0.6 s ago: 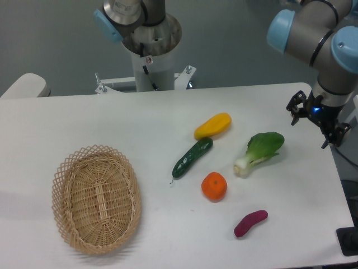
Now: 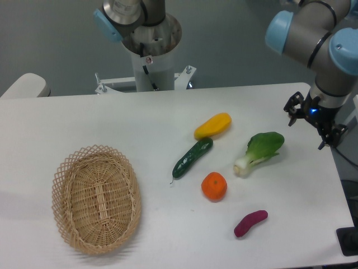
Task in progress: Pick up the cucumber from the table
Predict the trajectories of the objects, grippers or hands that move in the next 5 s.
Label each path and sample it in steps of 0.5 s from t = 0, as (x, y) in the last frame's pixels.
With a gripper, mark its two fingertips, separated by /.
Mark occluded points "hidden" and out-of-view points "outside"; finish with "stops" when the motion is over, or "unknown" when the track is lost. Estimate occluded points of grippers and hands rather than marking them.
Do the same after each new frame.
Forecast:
dark green cucumber: (192, 158) (192, 158) (192, 158) (192, 158) (192, 158) (192, 158) (193, 158) (202, 160) (216, 160) (252, 155) (273, 148)
gripper: (320, 146)/(293, 125) (300, 143)/(274, 123) (258, 149)/(232, 134) (226, 152)/(200, 138) (205, 157)/(183, 141) (202, 161)/(181, 144) (197, 158)/(190, 153) (202, 161)/(196, 156) (219, 163)/(212, 158) (259, 160)/(252, 154) (283, 148)/(275, 142)

